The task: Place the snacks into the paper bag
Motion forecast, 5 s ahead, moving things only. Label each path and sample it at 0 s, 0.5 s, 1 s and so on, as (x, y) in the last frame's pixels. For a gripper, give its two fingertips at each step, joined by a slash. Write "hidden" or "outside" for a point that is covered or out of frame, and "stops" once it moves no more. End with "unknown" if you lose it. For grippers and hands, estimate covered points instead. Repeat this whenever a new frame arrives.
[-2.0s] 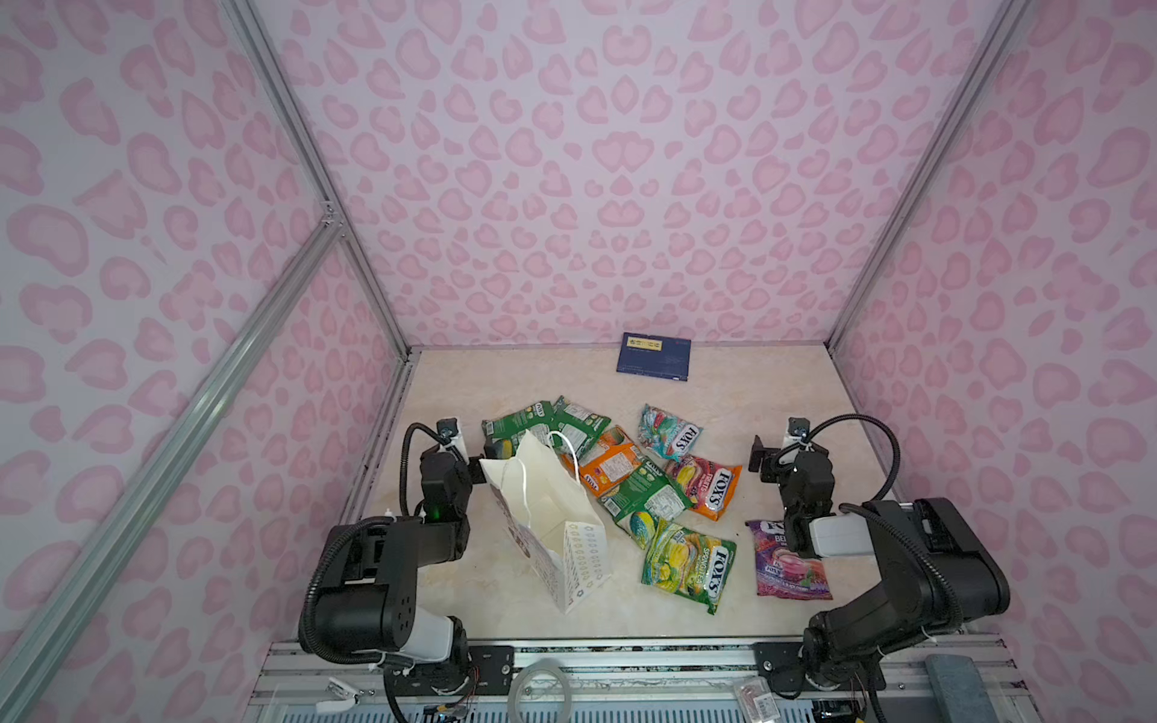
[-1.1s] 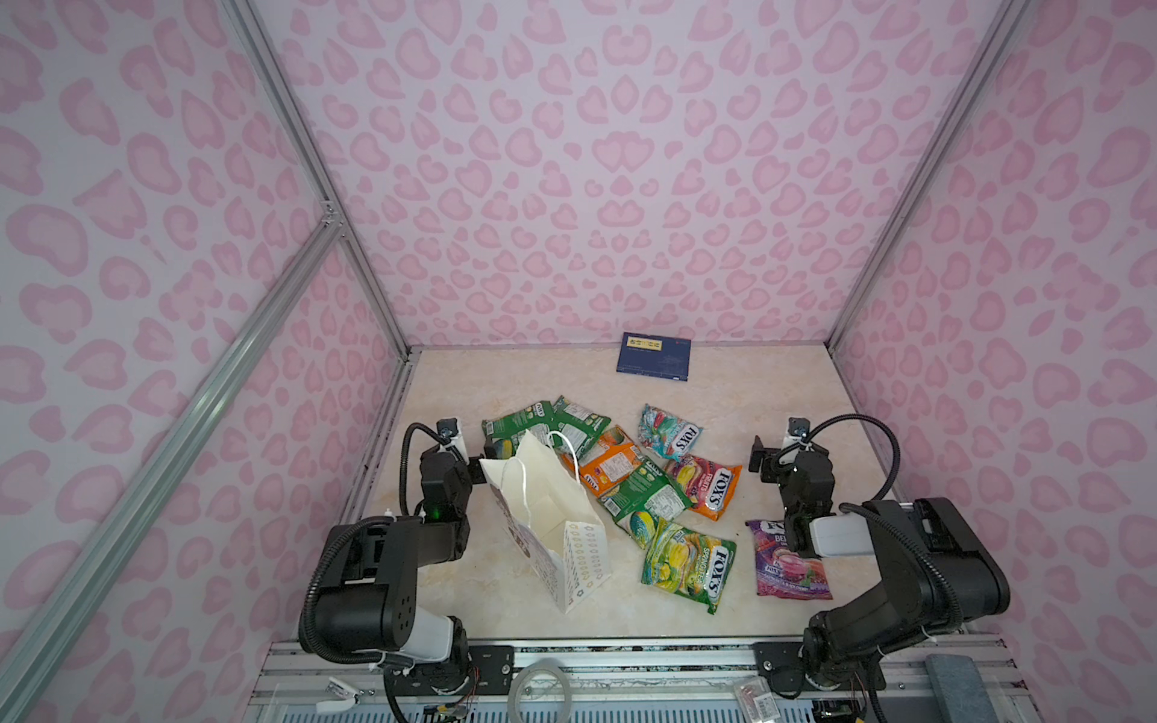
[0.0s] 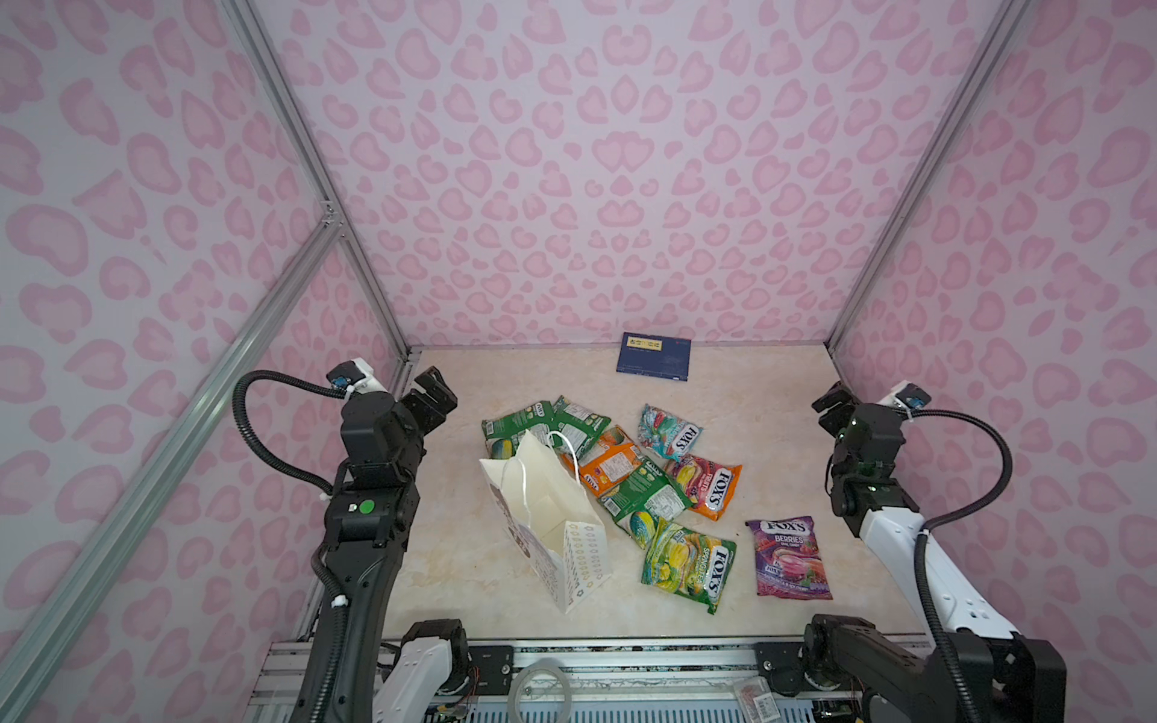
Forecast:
white paper bag: (548, 519) (550, 519) (550, 520) (550, 522) (529, 487) stops
robot's left gripper: (395, 401)/(436, 370) (457, 477)/(498, 450) (460, 489)/(493, 466) (487, 473)/(487, 472) (487, 418)/(488, 418) (437, 400)/(486, 372) (450, 445)/(506, 430) (474, 476)/(506, 469) (497, 460)/(499, 460) (504, 466)/(505, 465) (504, 467)/(506, 467)
robot's right gripper: (839, 384)/(878, 418) (793, 389)/(829, 421) (770, 413)/(807, 438) (762, 423)/(800, 446) (759, 431)/(800, 452) (758, 440)/(802, 461) (751, 439)/(793, 459) (758, 444)/(801, 465) (778, 472)/(822, 499) (818, 516)/(854, 562) (789, 537)/(813, 586)

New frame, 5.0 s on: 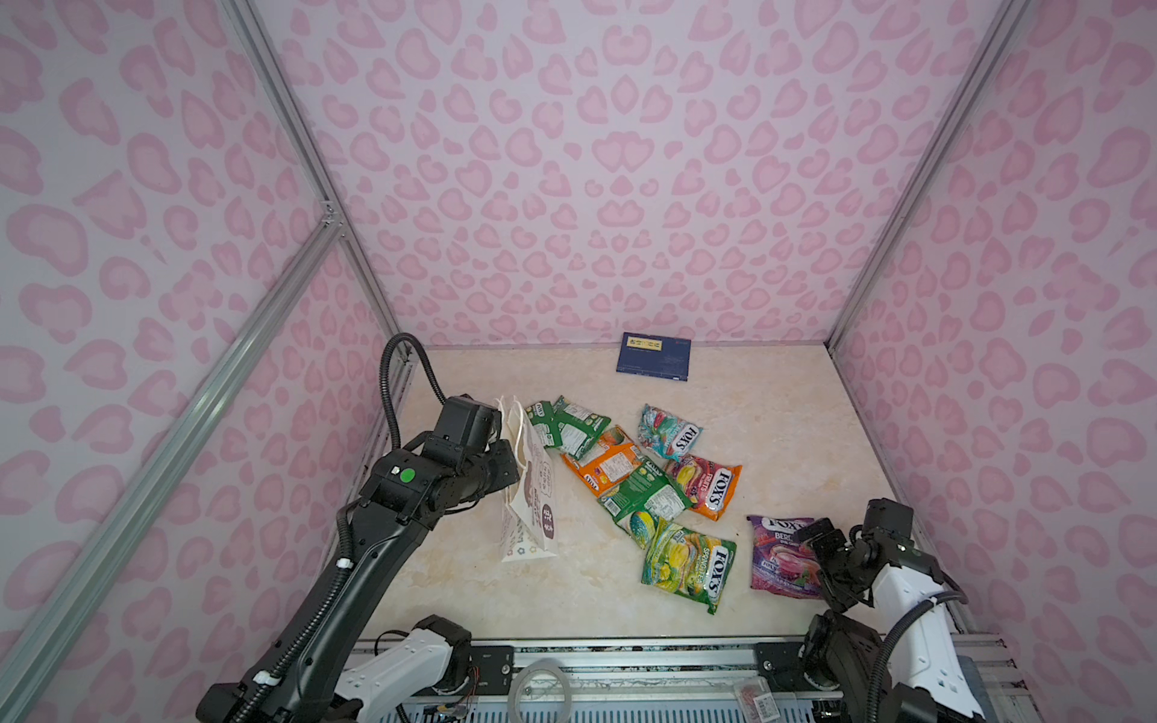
white paper bag: (524, 483) (530, 483) (531, 484) (536, 486) (544, 492) (553, 504) (555, 501) (556, 501) (557, 501) (549, 491) (545, 489)
purple Fox's candy packet: (786, 557) (743, 526) (753, 522) (756, 521) (756, 521) (748, 517) (763, 510) (769, 468) (710, 388) (610, 345) (554, 356)
robot's left gripper: (504, 467)/(505, 467) (506, 465)/(507, 465) (504, 472)/(505, 471) (506, 477)/(507, 477) (511, 481)/(512, 481) (517, 488)/(518, 488) (524, 481)/(525, 481) (525, 482)/(526, 482) (524, 489)/(525, 489) (518, 483)/(519, 482) (513, 481)/(515, 480)
robot's right gripper: (793, 538)/(817, 587) (736, 516)/(756, 557) (741, 511)/(770, 548) (772, 493)/(808, 526) (761, 500)/(791, 524) (767, 509)/(771, 513) (775, 492)/(777, 494) (784, 452)/(787, 454) (733, 374)/(735, 375) (613, 316)/(615, 316) (560, 334)/(563, 335)

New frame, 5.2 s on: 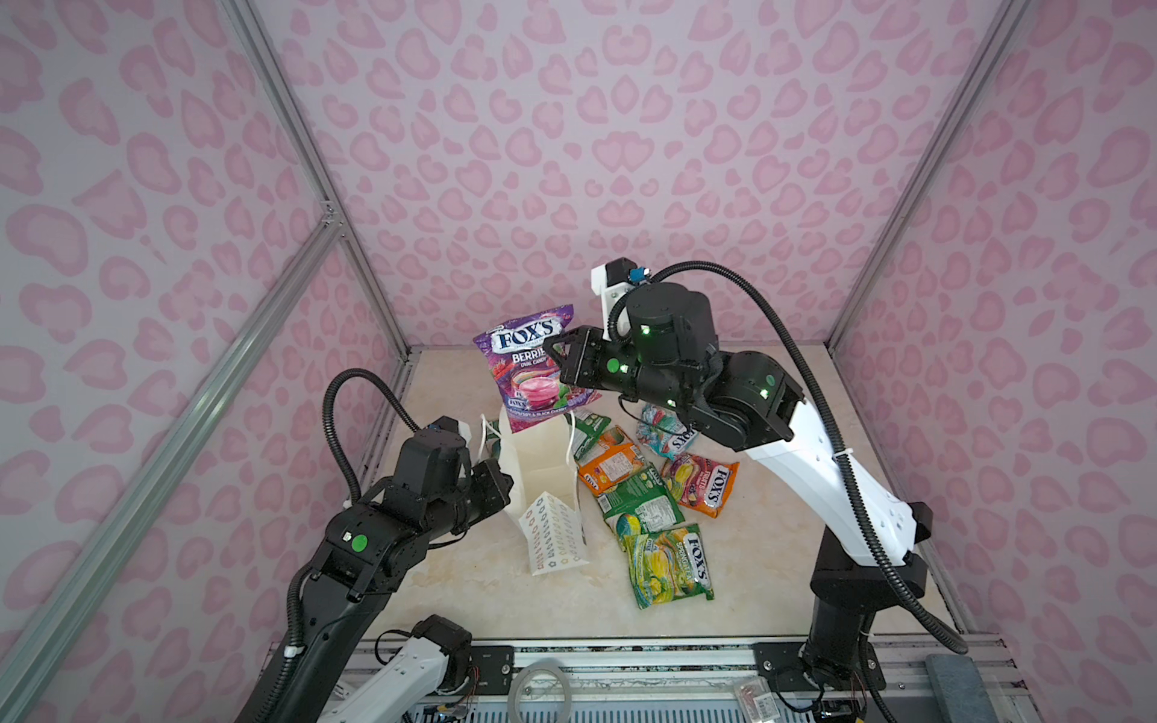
purple Fox's candy packet: (537, 367) (551, 423) (551, 459) (543, 478) (539, 486) stops
robot's right gripper: (547, 343)/(550, 344) (555, 403)/(558, 403) (550, 430)/(554, 430) (533, 432)/(551, 430) (504, 416)/(548, 406) (597, 411)/(651, 393) (746, 450)/(788, 468) (728, 468)/(757, 493) (710, 463)/(734, 485) (693, 463)/(706, 476) (699, 472)/(704, 476)

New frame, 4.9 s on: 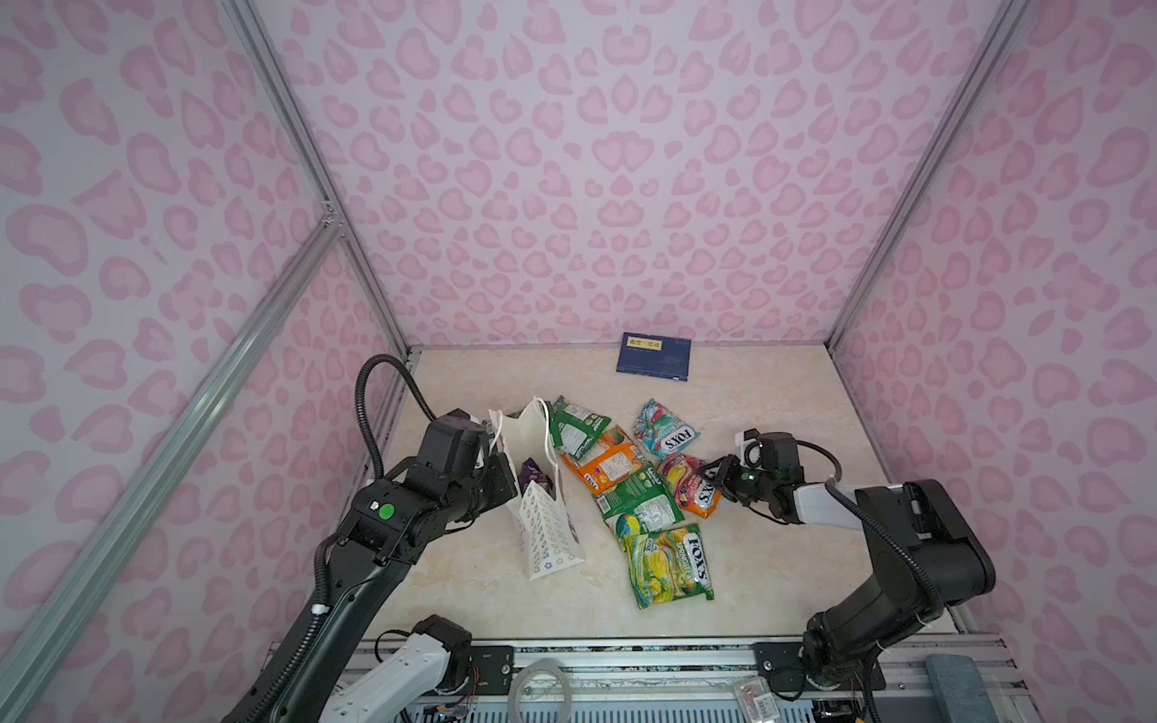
orange and pink Fox's candy packet: (691, 484) (693, 485) (706, 462) (714, 434) (683, 392) (606, 380) (556, 428) (558, 460) (557, 475) (560, 495) (557, 495)
robot's right gripper: (698, 471)/(704, 477) (703, 472)/(706, 475) (717, 446)/(721, 449) (726, 420)/(729, 422) (697, 381)/(702, 383) (607, 358)/(612, 358) (554, 415)/(561, 413) (553, 445)/(559, 442) (543, 455)/(550, 452) (525, 454)/(551, 442) (548, 432)/(589, 406)

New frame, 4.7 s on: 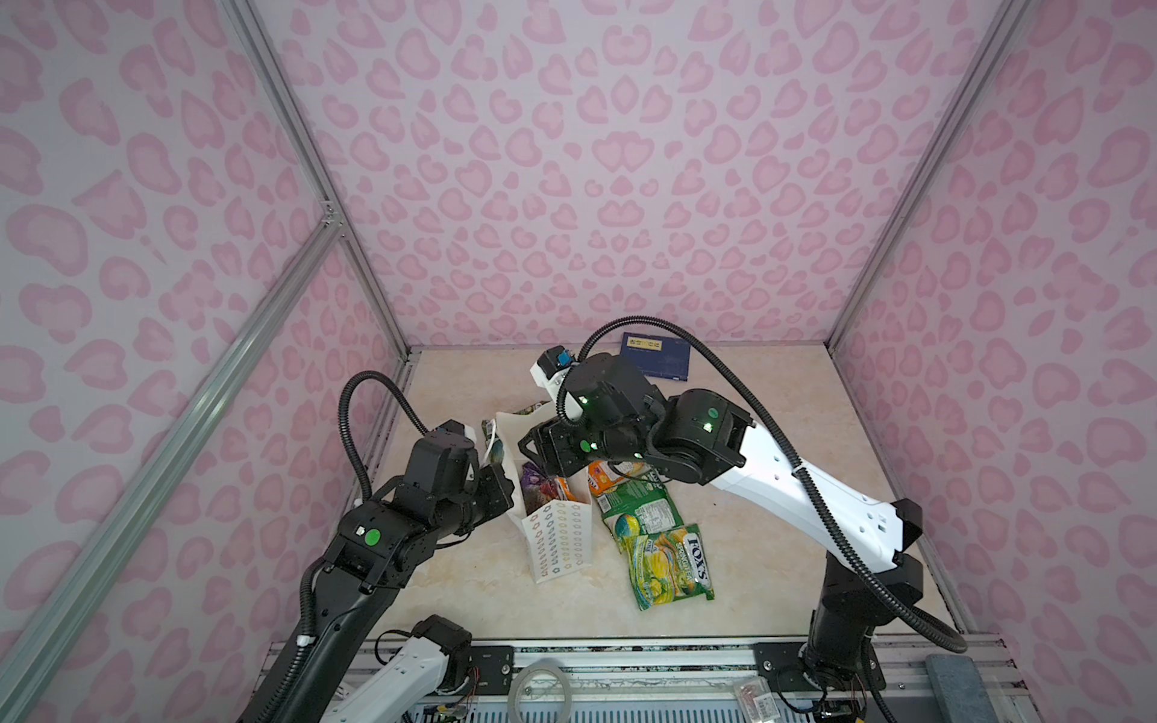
yellow-green Fox's candy packet: (669, 564) (669, 564) (669, 564) (669, 564) (669, 565) (668, 567) (667, 569) (687, 537) (704, 496) (687, 428) (614, 379)
robot's right gripper: (521, 446)/(553, 429) (604, 424)/(649, 402) (697, 478)/(740, 479) (692, 535)/(730, 543) (677, 549)/(707, 557) (674, 538)/(695, 542) (682, 538)/(686, 538) (690, 513)/(691, 513) (716, 472)/(717, 472) (715, 405)/(716, 405) (643, 348)/(644, 348)

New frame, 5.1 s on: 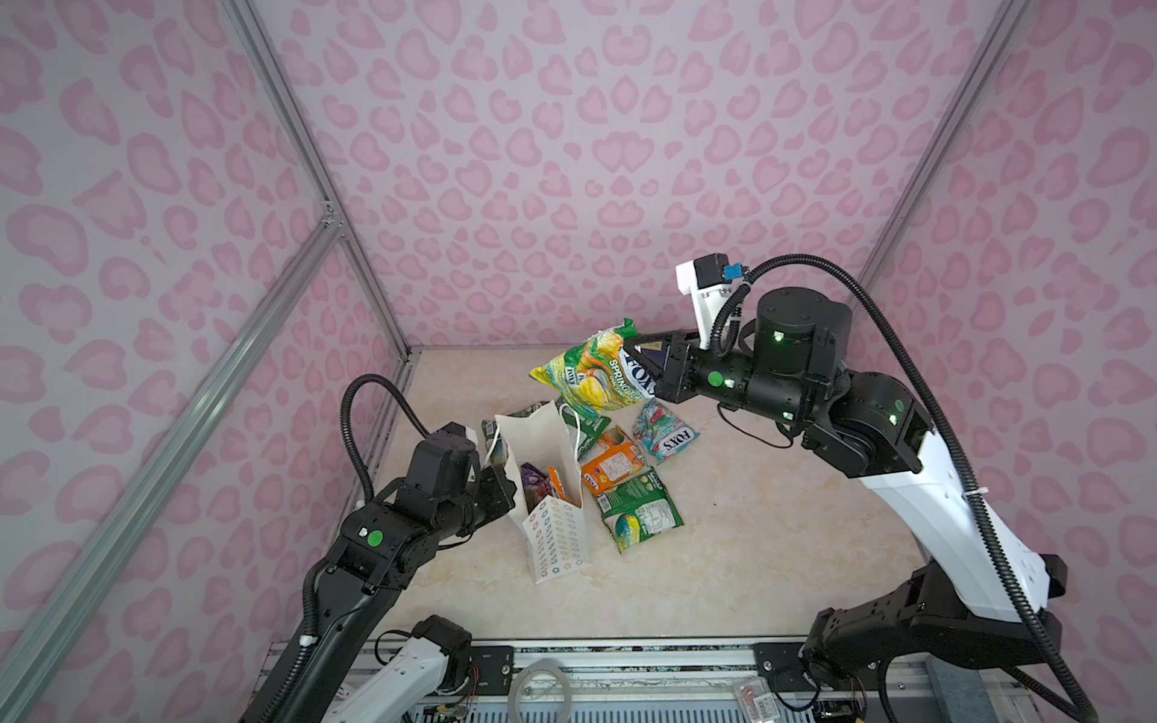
yellow-green Fox's candy packet: (597, 371) (533, 383) (519, 380) (539, 432) (537, 455) (539, 472) (542, 483) stops
robot's left gripper: (514, 487)/(515, 486) (515, 487)/(517, 487) (517, 487)/(517, 487) (516, 487)/(517, 486) (511, 486)/(512, 485) (506, 487)/(508, 486) (506, 486)/(507, 486) (507, 486)/(508, 486) (502, 486)/(512, 480) (476, 483)/(506, 470) (487, 456)/(493, 454)
robot's right gripper: (626, 343)/(627, 343) (560, 352)/(562, 352) (544, 350)/(546, 350) (557, 405)/(559, 405) (553, 419)/(555, 419) (546, 434)/(548, 434) (544, 444)/(545, 443) (517, 450)/(535, 442) (507, 420)/(547, 399) (569, 419)/(617, 391) (688, 415)/(741, 409)

